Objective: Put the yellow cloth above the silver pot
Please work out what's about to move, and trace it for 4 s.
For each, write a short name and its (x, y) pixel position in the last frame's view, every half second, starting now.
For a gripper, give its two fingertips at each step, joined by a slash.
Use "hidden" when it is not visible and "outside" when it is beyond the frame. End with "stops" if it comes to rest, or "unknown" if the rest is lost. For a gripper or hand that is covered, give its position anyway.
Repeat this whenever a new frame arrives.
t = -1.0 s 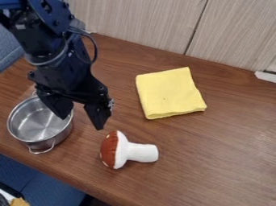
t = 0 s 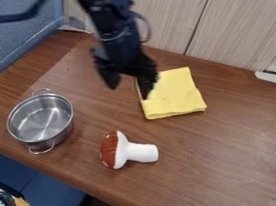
yellow cloth: (169, 94) (169, 94) (169, 94) (165, 91) (157, 88) (126, 83) (101, 83) (97, 83) (94, 84)
robot gripper: (113, 89)/(144, 99) (136, 90)/(165, 102) (158, 91)/(185, 104) (163, 89)/(188, 102) (155, 85)/(179, 97) (124, 79)/(148, 88) (99, 78)/(123, 85) (91, 68)/(118, 75) (83, 58)/(112, 65)

